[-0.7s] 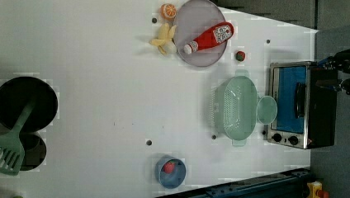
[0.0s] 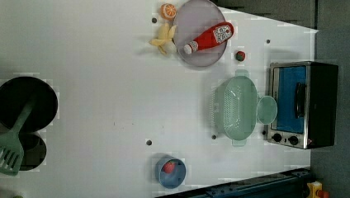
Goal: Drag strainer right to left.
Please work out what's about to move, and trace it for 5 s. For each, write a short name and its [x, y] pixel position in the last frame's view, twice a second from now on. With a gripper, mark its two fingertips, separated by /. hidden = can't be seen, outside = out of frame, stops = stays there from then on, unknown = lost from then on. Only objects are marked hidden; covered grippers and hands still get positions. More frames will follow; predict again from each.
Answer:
green oval strainer: [236, 108] [236, 108] [236, 108] [236, 108] [229, 106] [222, 104] [213, 105] [201, 107] [185, 105] [169, 105] [154, 105]
black two-finger gripper: outside [270, 98]/[283, 125] [236, 102]/[243, 125] [226, 93]/[227, 115] [217, 94]/[218, 116] [208, 95]/[210, 118] [199, 95]/[200, 120] [186, 96]/[186, 122] [168, 91]/[168, 120] [150, 91]/[149, 120] [134, 92]/[133, 122]

